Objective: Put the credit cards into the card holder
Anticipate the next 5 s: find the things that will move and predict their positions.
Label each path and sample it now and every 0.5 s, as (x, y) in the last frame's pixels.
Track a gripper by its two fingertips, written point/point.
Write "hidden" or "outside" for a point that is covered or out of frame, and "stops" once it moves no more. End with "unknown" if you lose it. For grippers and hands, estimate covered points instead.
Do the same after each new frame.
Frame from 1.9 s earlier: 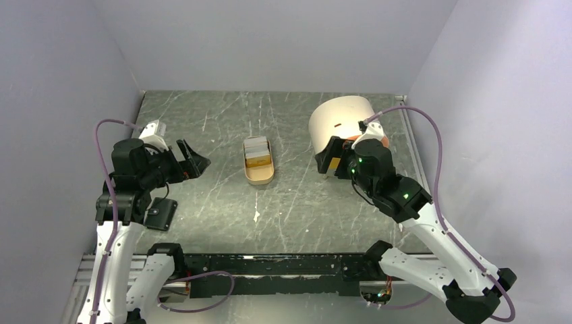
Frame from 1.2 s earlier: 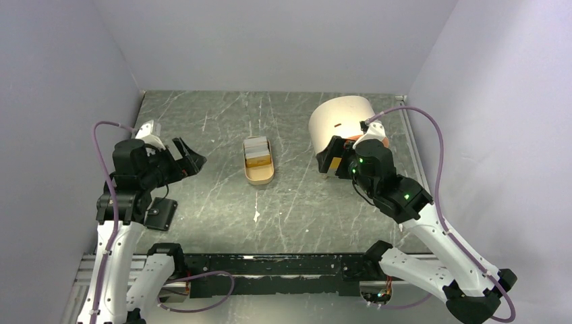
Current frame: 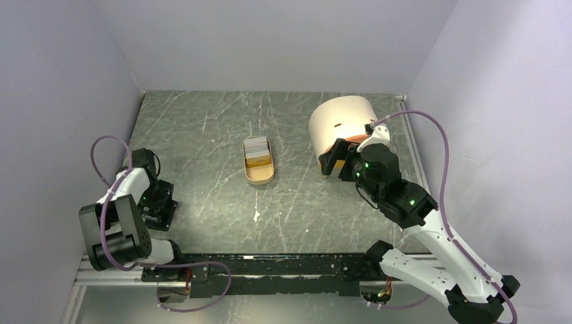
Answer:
black card holder: (161, 214) (188, 211) (248, 214) (252, 213) stops
robot's left gripper: (160, 220)/(169, 200) (188, 216)/(205, 200) (243, 218)/(263, 205) (239, 215)/(258, 207) (221, 195)/(235, 184) (192, 187)/(208, 175) (183, 190)/(199, 177) (182, 191)/(198, 178) (182, 191)/(198, 178) (198, 192)/(211, 182) (214, 200)/(226, 192)
robot's right gripper: (321, 156)/(347, 160) (322, 156)/(348, 161) (323, 158)/(349, 162) (315, 163)/(338, 164) (292, 181)/(299, 180) (258, 203)/(263, 200) (241, 209)/(246, 206) (246, 213)/(251, 209) (247, 211)/(252, 207) (253, 205)/(253, 205) (251, 200)/(257, 198)

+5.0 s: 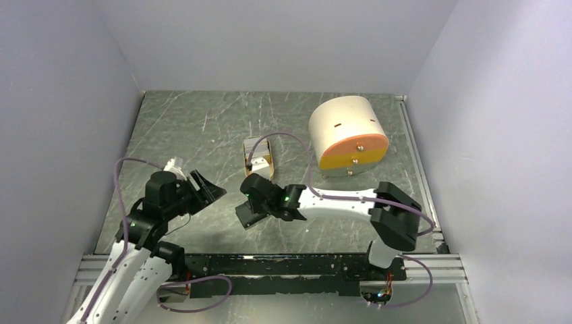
black card holder: (253, 211) (253, 211) (253, 210) (257, 199) (265, 213) stops
robot's left gripper: (213, 198)/(224, 190) (202, 191)/(214, 182) (203, 193)/(215, 184) (221, 202)/(231, 195) (233, 208)/(241, 202) (242, 216)/(245, 213) (249, 214)/(254, 207) (251, 209)/(255, 196) (256, 212)/(258, 204) (261, 204)/(261, 204) (262, 204)/(262, 204)
robot's right gripper: (250, 202)/(256, 200) (248, 208)/(255, 204) (251, 204)/(252, 204) (260, 194)/(260, 194) (266, 202)/(266, 202) (269, 206)/(269, 206) (272, 204)/(272, 204) (271, 205)/(271, 205) (271, 206)/(271, 206) (266, 210)/(280, 198) (269, 226)/(276, 207)

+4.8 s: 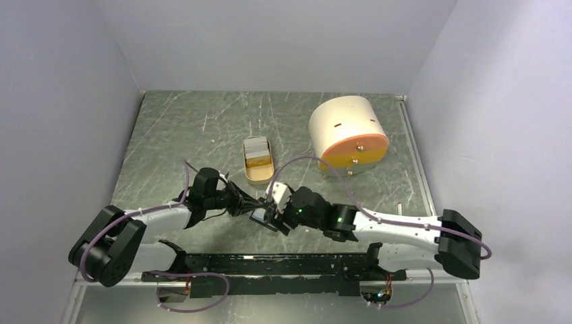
black card holder: (266, 217) (265, 217) (262, 220) (270, 223) (277, 226) (282, 227) (283, 227) (284, 226) (282, 223) (279, 220) (276, 221)
robot's left gripper: (262, 204)/(262, 204) (262, 205)/(262, 204) (260, 201)/(264, 193) (243, 198)/(251, 193) (249, 220)/(256, 216) (258, 226)/(263, 223) (256, 226)/(264, 222) (267, 228)/(270, 225) (271, 225)/(272, 225) (269, 216)/(269, 216) (263, 221)/(263, 221)
robot's right gripper: (270, 221)/(279, 202) (269, 212)/(272, 205) (270, 209)/(270, 209) (282, 220)/(282, 220) (295, 225)/(295, 225) (298, 227)/(298, 227) (301, 228)/(301, 228) (301, 227)/(301, 227) (294, 223)/(299, 225) (275, 210)/(290, 210) (267, 208)/(283, 207)

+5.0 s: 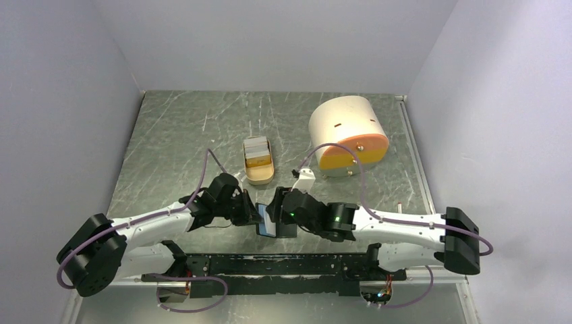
black card holder: (276, 221) (275, 222) (274, 222) (274, 221) (273, 221) (271, 223) (267, 224) (263, 224) stops
robot's left gripper: (263, 221)/(263, 221) (263, 221)/(263, 220) (261, 222)/(261, 222) (261, 221)/(261, 221) (260, 219)/(261, 219) (258, 222)/(258, 222) (253, 224)/(253, 224) (249, 223)/(249, 223) stops
robot's right gripper: (268, 208)/(283, 207) (265, 216)/(280, 214) (263, 219)/(280, 217) (278, 224)/(294, 223) (292, 223)/(305, 222) (273, 192)/(290, 186) (263, 155)/(279, 139) (255, 161)/(260, 140) stops

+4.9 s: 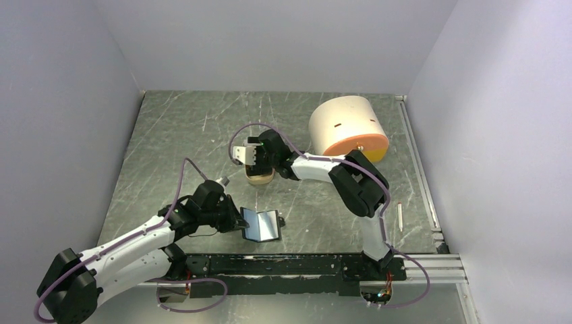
robot's right gripper: (258, 163)/(260, 142) (259, 160)/(260, 145) (258, 158)/(259, 148) (259, 157)/(260, 149) (259, 155)/(260, 147) (259, 155)/(260, 146) (259, 153)/(259, 151) (259, 154)/(259, 151) (258, 152)/(258, 151) (258, 153)/(258, 153) (263, 152)/(263, 152)

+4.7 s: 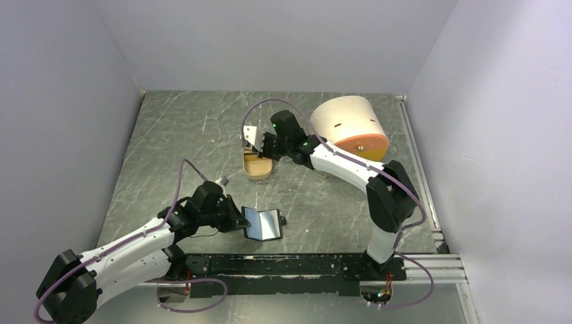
orange credit card: (256, 155) (262, 183) (268, 211) (276, 220) (278, 222) (278, 223) (277, 223) (275, 223) (273, 225) stops
robot's left gripper: (249, 223)/(249, 223) (257, 215)/(257, 215) (255, 219)/(256, 219) (249, 225)/(252, 223) (251, 227)/(251, 226) (253, 230)/(253, 230) stops
robot's right gripper: (259, 151)/(259, 151) (257, 175)/(257, 175) (270, 216)/(270, 216) (279, 219)/(279, 219) (283, 221)/(283, 221) (283, 221)/(283, 221) (280, 221)/(280, 221) (279, 222)/(279, 222) (277, 225)/(277, 225) (274, 224)/(281, 226) (271, 227)/(276, 227)

